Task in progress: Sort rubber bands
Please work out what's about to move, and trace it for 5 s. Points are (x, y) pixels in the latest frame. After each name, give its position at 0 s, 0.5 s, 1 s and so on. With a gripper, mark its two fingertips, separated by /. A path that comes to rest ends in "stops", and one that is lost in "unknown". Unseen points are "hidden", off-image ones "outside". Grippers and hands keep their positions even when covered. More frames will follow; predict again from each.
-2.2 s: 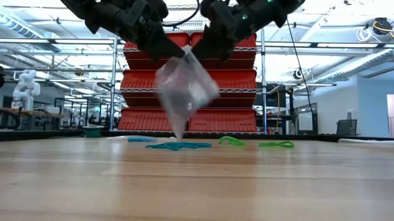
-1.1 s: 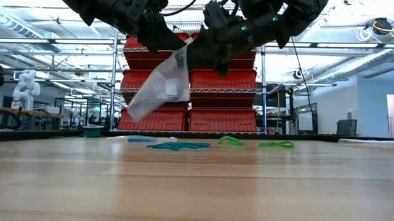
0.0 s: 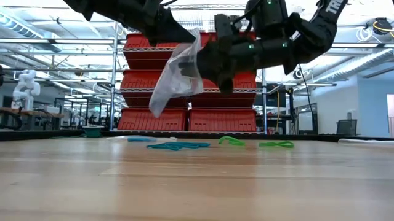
clear zip bag: (177, 75) (186, 83) (194, 90) (198, 95) (199, 98) (200, 101) (203, 100) (204, 99) (201, 98) stops
green rubber band: (276, 144) (276, 144) (276, 144) (276, 144) (276, 144) (276, 144) (252, 107) (226, 71) (217, 78) (207, 75) (202, 75)
robot's left gripper: (194, 40)/(194, 40) (195, 37)/(195, 37) (200, 51)/(200, 51) (197, 70)/(197, 70) (191, 71)/(191, 71) (190, 73)/(190, 73) (190, 73)/(190, 73) (193, 68)/(193, 68) stops
robot's right gripper: (179, 64)/(181, 71) (190, 54)/(194, 65) (213, 54)/(216, 63) (240, 61)/(241, 68) (272, 124)/(269, 122) (276, 155)/(275, 151) (271, 135)/(271, 135) (223, 66)/(223, 66) (213, 81)/(213, 81) (201, 72)/(201, 72) (200, 80)/(200, 80)

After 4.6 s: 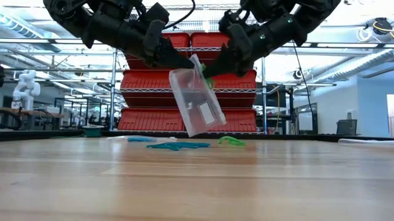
clear zip bag: (197, 98) (199, 98) (201, 83) (202, 69) (208, 78) (212, 85) (209, 85) (202, 85) (188, 84) (181, 89) (180, 92)
green rubber band: (206, 76) (201, 75) (201, 71) (202, 65) (211, 75) (215, 87) (212, 90) (205, 90) (191, 88) (186, 92) (184, 96)
robot's left gripper: (194, 66)/(194, 66) (194, 65)/(194, 65) (196, 61)/(196, 61) (197, 55)/(197, 55) (198, 53)/(198, 53) (199, 52)/(199, 52) (198, 53)/(198, 53) (191, 58)/(191, 58) (177, 50)/(177, 50) (174, 59)/(174, 59) (173, 60)/(173, 60)
robot's right gripper: (201, 75)/(201, 75) (198, 75)/(198, 75) (195, 68)/(197, 73) (202, 37)/(202, 50) (223, 37)/(224, 47) (222, 71)/(224, 79) (227, 83)/(227, 85) (253, 61)/(254, 67) (248, 109)/(252, 112) (222, 136)/(229, 133) (217, 139)/(220, 137)

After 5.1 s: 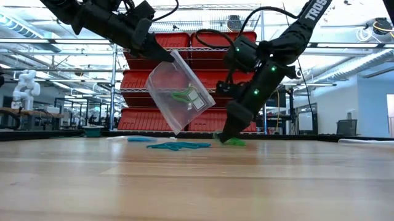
clear zip bag: (180, 92) (182, 90) (188, 79) (190, 78) (189, 78) (185, 77) (184, 76) (176, 73) (183, 77) (187, 77) (191, 85)
green rubber band: (184, 96) (185, 95) (192, 85) (194, 80) (192, 80) (187, 82) (185, 83) (185, 82) (194, 87) (200, 89) (204, 98)
green rubber band: (225, 138) (220, 81) (207, 51) (206, 55) (204, 55) (201, 58) (199, 60) (200, 62) (198, 56) (202, 57) (205, 64)
robot's left gripper: (173, 60)/(173, 60) (174, 60)/(174, 60) (179, 48)/(179, 48) (180, 46)/(180, 46) (179, 47)/(179, 47) (179, 47)/(179, 47) (179, 46)/(179, 46) (180, 42)/(180, 42) (183, 48)/(183, 48) stops
robot's right gripper: (220, 141)/(221, 140) (215, 87)/(215, 87) (202, 46)/(202, 46) (202, 53)/(202, 53) (198, 52)/(198, 52) (198, 52)/(198, 52) (192, 56)/(192, 56) (192, 61)/(192, 61) (182, 49)/(184, 50) (192, 51)/(195, 53) (205, 53)/(206, 55)

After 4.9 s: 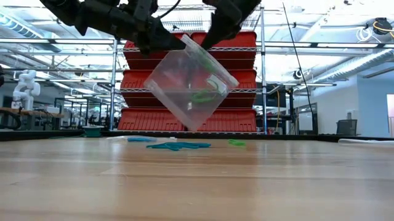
clear zip bag: (191, 83) (191, 91) (188, 82) (186, 72) (185, 64) (185, 56) (186, 59) (195, 64) (206, 69) (202, 82) (185, 80)
green rubber band: (204, 96) (205, 103) (203, 92) (201, 81) (201, 73) (202, 66) (198, 73) (203, 82) (213, 88) (210, 97) (191, 97)
green rubber band: (205, 61) (205, 72) (203, 69) (201, 65) (200, 62) (200, 58) (196, 70) (201, 80) (211, 86) (204, 95) (184, 94)
robot's left gripper: (185, 47)/(185, 47) (190, 53)/(190, 53) (188, 51)/(188, 51) (181, 45)/(181, 45) (177, 18)/(177, 18) (176, 18)/(176, 18) (178, 24)/(178, 24) (184, 32)/(184, 32) (191, 44)/(191, 44) (193, 48)/(193, 48) (169, 41)/(169, 41)
robot's right gripper: (200, 49)/(201, 51) (205, 51)/(206, 55) (246, 57)/(245, 61) (251, 105)/(250, 110) (229, 60)/(230, 67) (220, 40)/(220, 41) (206, 34)/(206, 34) (206, 40)/(206, 41) (217, 36)/(217, 36) (227, 46)/(228, 52) (250, 70)/(256, 77)

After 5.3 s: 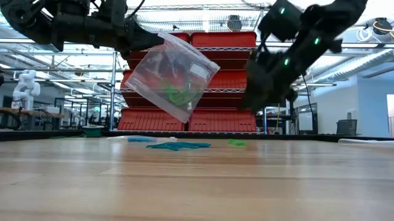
clear zip bag: (173, 77) (173, 78) (174, 79) (174, 80) (171, 82) (171, 81) (174, 80) (180, 90) (211, 108) (245, 133) (255, 142)
green rubber band: (178, 96) (178, 97) (178, 98) (178, 100) (175, 102) (175, 100) (178, 101) (182, 112) (204, 126) (232, 139) (239, 141)
green rubber band: (170, 91) (170, 93) (170, 94) (170, 96) (166, 99) (167, 98) (170, 98) (172, 105) (199, 122) (228, 138) (235, 141)
green rubber band: (237, 142) (239, 143) (233, 117) (215, 53) (197, 54) (182, 76) (175, 97) (177, 109) (202, 124) (230, 139) (237, 141)
robot's left gripper: (165, 42)/(165, 42) (165, 44)/(165, 44) (164, 45)/(164, 45) (164, 46)/(164, 46) (164, 47)/(164, 47) (164, 46)/(164, 46) (164, 48)/(164, 48) (172, 56)/(172, 56) (218, 81)/(218, 81) (258, 106)/(260, 105) (247, 90)/(251, 84)
robot's right gripper: (237, 109)/(249, 113) (232, 144)/(245, 143) (226, 126)/(226, 126) (209, 39)/(209, 39) (184, 46)/(184, 46) (168, 56)/(169, 56) (177, 45)/(180, 48) (231, 71)/(231, 71) (273, 92)/(273, 92) (294, 93)/(294, 93) (298, 125)/(301, 128)

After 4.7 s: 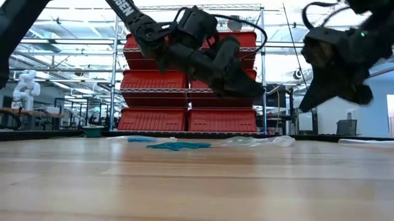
clear zip bag: (257, 142) (254, 142) (249, 141) (245, 130) (239, 104) (235, 110) (231, 116) (224, 112) (217, 102) (217, 98) (216, 95)
green rubber band: (241, 141) (238, 141) (230, 141) (223, 136) (220, 118) (217, 123) (213, 128) (208, 122) (201, 108) (200, 107) (197, 107)
green rubber band: (236, 141) (233, 141) (226, 140) (219, 135) (212, 114) (209, 119) (206, 124) (201, 117) (195, 103) (193, 101) (190, 101)
green rubber band: (239, 141) (236, 141) (228, 141) (222, 136) (217, 117) (213, 122) (210, 126) (205, 120) (198, 106) (197, 104) (195, 105)
robot's left gripper: (261, 97)/(264, 92) (237, 95)/(240, 87) (234, 83)/(232, 70) (220, 81)/(217, 68) (224, 77)/(218, 64) (225, 71)/(221, 62) (229, 78)/(229, 78) (216, 62)/(216, 62) (216, 55)/(216, 55) (215, 56)/(215, 56) (211, 55)/(211, 55)
robot's right gripper: (300, 109)/(300, 109) (287, 127)/(297, 135) (264, 136)/(271, 141) (252, 115)/(252, 115) (244, 73)/(244, 73) (245, 74)/(245, 74) (249, 74)/(249, 74) (247, 51)/(248, 57) (223, 46)/(224, 50) (217, 57)/(218, 57) (223, 65)/(224, 65)

